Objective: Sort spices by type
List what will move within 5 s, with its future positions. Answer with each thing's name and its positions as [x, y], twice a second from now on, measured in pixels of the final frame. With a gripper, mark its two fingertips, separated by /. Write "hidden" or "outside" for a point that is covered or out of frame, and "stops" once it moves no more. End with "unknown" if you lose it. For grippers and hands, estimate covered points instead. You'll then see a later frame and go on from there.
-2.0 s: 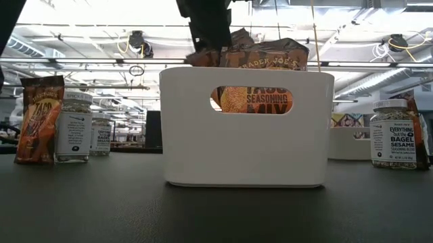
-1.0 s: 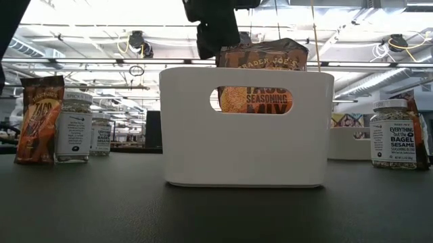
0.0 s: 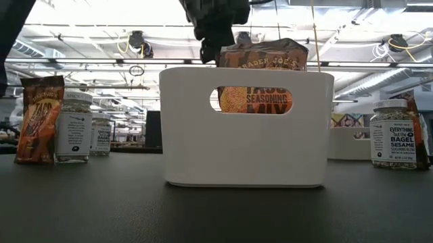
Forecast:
left gripper: [233, 72]/[225, 76] [239, 85]/[230, 88] [243, 96]/[234, 97] [242, 95]/[233, 97] [243, 97]/[234, 98] [245, 87]/[236, 89] [247, 77]/[239, 79] [247, 64]/[239, 67] [240, 65]/[232, 68] [229, 77]/[223, 80] [224, 81]/[218, 84]

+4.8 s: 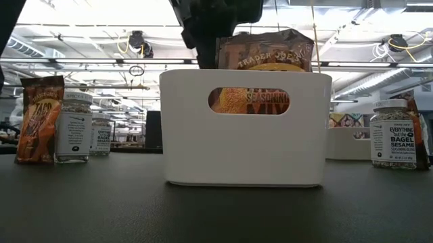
orange taco seasoning packet: [409, 130] [409, 130] [409, 130] [409, 130] [409, 130] [409, 130] [410, 131] [408, 119] [337, 82] [280, 63] [263, 60]
left gripper: [222, 84]/[216, 86] [226, 78]/[219, 81] [224, 30]/[215, 28] [214, 23]/[213, 31] [212, 17]/[215, 32] [219, 16]/[220, 30] [220, 16]/[220, 30] [220, 15]/[221, 30] [224, 21]/[226, 36] [231, 10]/[235, 28] [233, 12]/[237, 31]
right gripper: outside outside outside outside [367, 82]/[392, 80] [382, 103]/[400, 100] [392, 111]/[399, 110] [386, 104]/[390, 103] [325, 64]/[330, 64] [270, 42]/[274, 43] [245, 35]/[250, 38]

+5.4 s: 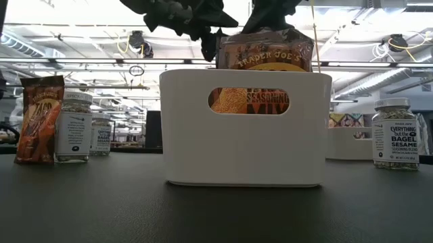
orange taco seasoning packet: [256, 57] [251, 57] [243, 54] [238, 49] [233, 40] [217, 27] [227, 43] [237, 59] hidden hidden hidden
left gripper: [238, 25]/[239, 42] [239, 21]/[241, 38] [241, 22]/[243, 34] [243, 26]/[244, 30] [240, 20]/[240, 24] [222, 10]/[221, 14] [229, 18]/[229, 22] [237, 25]/[236, 29] [243, 42]/[242, 46] [238, 70]/[237, 74] [237, 74]/[234, 80]
right gripper: [239, 34]/[245, 37] [236, 32]/[242, 35] [233, 29]/[239, 33] [232, 25]/[241, 28] [239, 16]/[256, 21] [262, 0]/[267, 8] [268, 0]/[274, 5] [275, 0]/[280, 2] [282, 0]/[288, 0] stops

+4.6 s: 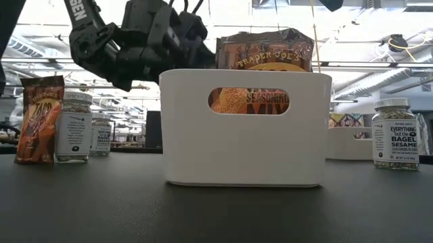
orange taco seasoning packet: [39, 121] [39, 121] [39, 121] [39, 121] [39, 121] [39, 121] [33, 118] [25, 113] [28, 92] [96, 26] [219, 58]
left gripper: [237, 76]/[235, 79] [237, 74]/[234, 80] [239, 53]/[236, 66] [232, 36]/[230, 54] [187, 32]/[194, 52] [69, 15]/[90, 40] [37, 34]/[56, 51] [28, 62]/[38, 68] [28, 67]/[32, 66] [88, 7]/[92, 6] [203, 38]/[206, 36]
right gripper: [286, 0]/[291, 0] [286, 0]/[291, 0] [286, 0]/[291, 0] [287, 0]/[293, 0] [296, 0]/[304, 1] [293, 0]/[299, 9] [293, 0]/[299, 11] [293, 0]/[299, 12] [294, 0]/[300, 14] [296, 0]/[302, 15] [293, 0]/[299, 10]

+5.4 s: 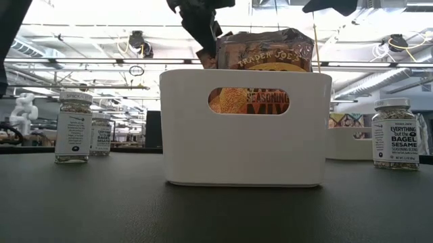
orange taco seasoning packet: [232, 79] [231, 68] [225, 59] [216, 101] hidden hidden hidden hidden hidden hidden hidden
left gripper: [214, 58]/[219, 55] [214, 48]/[218, 45] [208, 41]/[212, 38] [201, 68]/[205, 66] [203, 73]/[208, 71] [204, 78]/[211, 77] [211, 70]/[219, 70] [238, 34]/[247, 27] [251, 25]/[278, 9] [256, 31]/[286, 20] [254, 28]/[290, 15]
right gripper: [296, 0]/[302, 11] [298, 0]/[304, 5] [302, 0]/[309, 1] [303, 0]/[310, 1] [307, 0]/[314, 1] [312, 0]/[319, 1] [319, 0]/[327, 0] outside outside outside outside

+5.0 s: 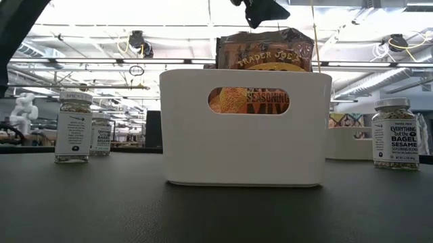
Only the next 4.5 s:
orange taco seasoning packet: hidden hidden [326, 31] [310, 30] [304, 30] [304, 28] [281, 18] [260, 1] [263, 7] [264, 20]
left gripper: [254, 28]/[290, 15] [250, 26]/[286, 11] [293, 4]/[293, 2] [307, 0]/[301, 6] [309, 0]/[305, 3] [309, 0]/[305, 1] [292, 0]/[290, 0] outside [266, 0]/[264, 0] [267, 0]/[265, 0]
right gripper: outside [413, 38]/[418, 39] [342, 17]/[347, 17] [312, 13]/[317, 13] [307, 14]/[311, 13] [306, 12]/[318, 11] [323, 0]/[346, 4] [349, 0]/[361, 11] [332, 0]/[339, 6] [325, 0]/[332, 13]

